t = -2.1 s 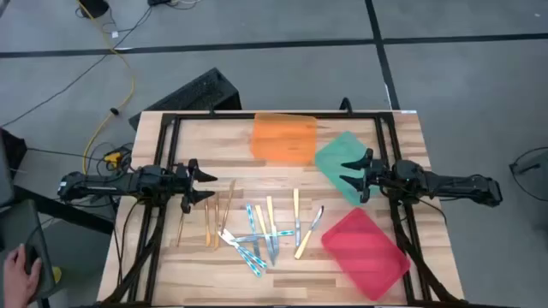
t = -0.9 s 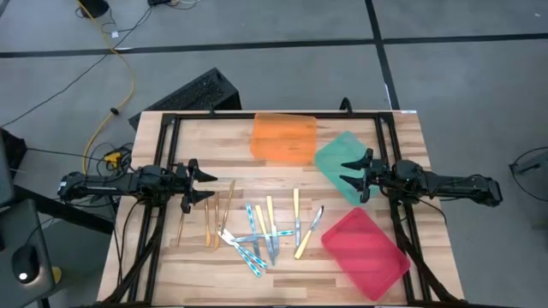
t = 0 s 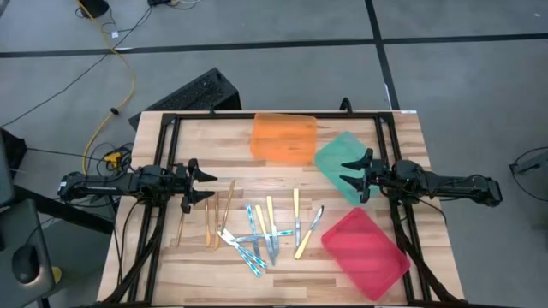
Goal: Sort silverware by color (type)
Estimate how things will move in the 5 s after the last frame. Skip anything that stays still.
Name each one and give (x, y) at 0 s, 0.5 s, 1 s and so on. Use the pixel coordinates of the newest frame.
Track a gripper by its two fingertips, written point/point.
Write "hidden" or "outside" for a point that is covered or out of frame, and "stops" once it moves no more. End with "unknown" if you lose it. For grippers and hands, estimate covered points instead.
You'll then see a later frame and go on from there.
robot's left gripper: (218, 180)/(217, 193) (217, 175)/(217, 187) (217, 174)/(217, 186) (217, 171)/(217, 183) (208, 159)/(207, 171) (213, 170)/(211, 183) (205, 162)/(209, 173) (207, 164)/(213, 174) (211, 167)/(218, 177) (211, 164)/(218, 174) (216, 161)/(222, 171)
robot's right gripper: (339, 176)/(341, 165) (340, 176)/(341, 166) (340, 176)/(341, 167) (340, 174)/(341, 166) (359, 150)/(359, 141) (329, 161)/(331, 150) (294, 178)/(300, 167) (296, 198)/(306, 192) (298, 207)/(308, 203) (295, 209)/(306, 205) (285, 205)/(295, 200)

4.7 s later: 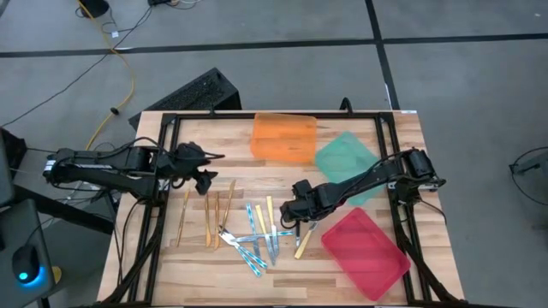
robot's left gripper: (211, 162)/(218, 172) (221, 160)/(226, 171) (223, 154)/(228, 166) (224, 146)/(229, 160) (219, 169)/(222, 181) (214, 181)/(218, 193) (210, 194)/(217, 202) (219, 195)/(228, 203) (224, 198)/(233, 207) (224, 203)/(230, 208) (228, 205)/(229, 205)
robot's right gripper: (293, 206)/(304, 203) (275, 199)/(285, 192) (266, 159)/(272, 145) (273, 148)/(278, 134) (292, 185)/(302, 175) (296, 206)/(307, 198) (297, 211)/(308, 203) (297, 212)/(308, 204) stops

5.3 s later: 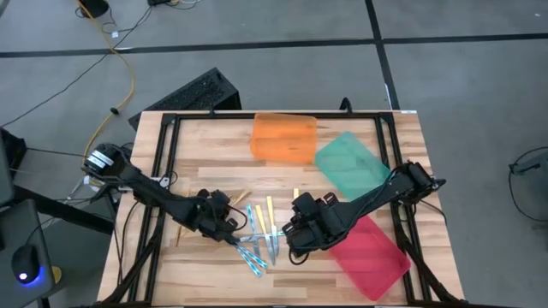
wooden knife: (227, 210) (236, 195) (246, 170) (256, 146) (276, 134) (281, 132) (277, 132) (276, 136) (274, 141) (276, 145) (278, 150)
robot's left gripper: (231, 206)/(231, 206) (238, 194)/(238, 194) (250, 176)/(250, 176) (255, 145)/(255, 145) (280, 131)/(280, 131) (292, 138)/(292, 138) (279, 132)/(279, 132) (282, 135)/(282, 135) (281, 141)/(281, 141) (281, 141)/(281, 142) (282, 139)/(284, 147)
robot's right gripper: (297, 212)/(308, 204) (300, 208)/(311, 200) (307, 208)/(318, 199) stops

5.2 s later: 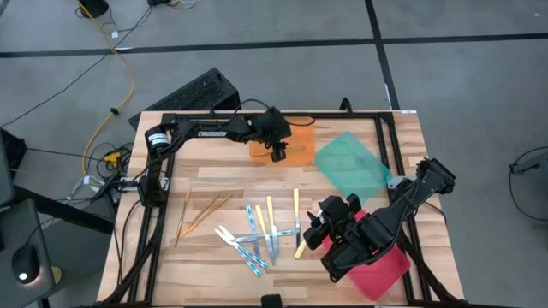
robot's left gripper: (286, 136)/(288, 144) (282, 111)/(285, 121) (243, 142)/(243, 154) (215, 193)/(217, 204) (212, 202)/(217, 211) (228, 213)/(231, 222) (249, 214)/(250, 225) (251, 224)/(248, 235) (255, 227)/(250, 237) (259, 224)/(253, 232) (253, 218)/(247, 225)
robot's right gripper: (308, 211)/(319, 202) (309, 217)/(320, 207) (310, 221)/(320, 211) (307, 218)/(318, 208) (302, 209)/(313, 200) (297, 212)/(308, 202) (297, 215)/(308, 205) stops

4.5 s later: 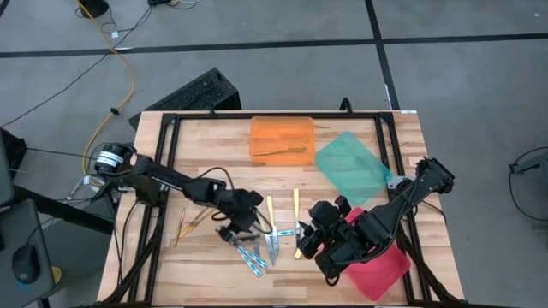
blue patterned knife: (253, 230) (253, 230) (255, 230) (258, 225) (252, 211) (240, 194) (228, 186) (226, 188) (225, 190) stops
blue patterned knife: (264, 236) (264, 236) (264, 236) (269, 234) (272, 228) (272, 223) stops
yellow-handled knife: (265, 234) (265, 234) (266, 234) (270, 225) (274, 212) (277, 199) (276, 186) (275, 181) stops
yellow-handled knife: (273, 226) (273, 226) (273, 226) (276, 225) (279, 216) (282, 204) (286, 201) stops
robot's left gripper: (259, 224)/(253, 232) (253, 218)/(247, 225) (255, 218)/(248, 225) (251, 221)/(251, 221) (246, 208)/(246, 208) (238, 192)/(237, 192) (234, 177)/(234, 178) (232, 192)/(232, 193) (226, 196)/(226, 197) (228, 195)/(228, 196) (233, 195)/(233, 196)
robot's right gripper: (299, 220)/(309, 209) (299, 219)/(308, 208) (298, 219)/(308, 208) (299, 220)/(308, 209) (298, 227)/(308, 216) (296, 224)/(306, 212) (295, 216)/(305, 205) (268, 201)/(279, 189) (238, 210)/(243, 193) (232, 200)/(237, 182) (231, 197)/(235, 179)

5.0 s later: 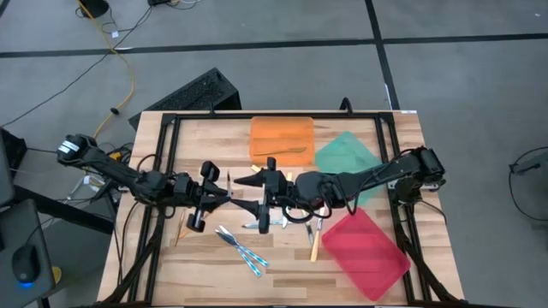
blue patterned knife: (230, 190) (243, 195) (246, 193) (248, 190) (251, 187) (292, 166) (336, 151) (342, 159) (345, 165) (347, 169) (349, 170)
robot's left gripper: (233, 195)/(233, 196) (245, 202)/(244, 203) (247, 202)/(246, 203) (249, 199)/(249, 204) (253, 193)/(253, 205) (247, 186)/(249, 197) (245, 185)/(247, 196) (246, 188)/(247, 199) stops
robot's right gripper: (231, 197)/(235, 179) (232, 197)/(236, 181) (235, 193)/(235, 191) (237, 189)/(237, 188) (243, 187)/(244, 185) (301, 163)/(302, 162) (345, 159)/(346, 158) (346, 164)/(347, 163) (344, 169)/(345, 168) (349, 175)/(350, 174) (349, 175)/(350, 174)

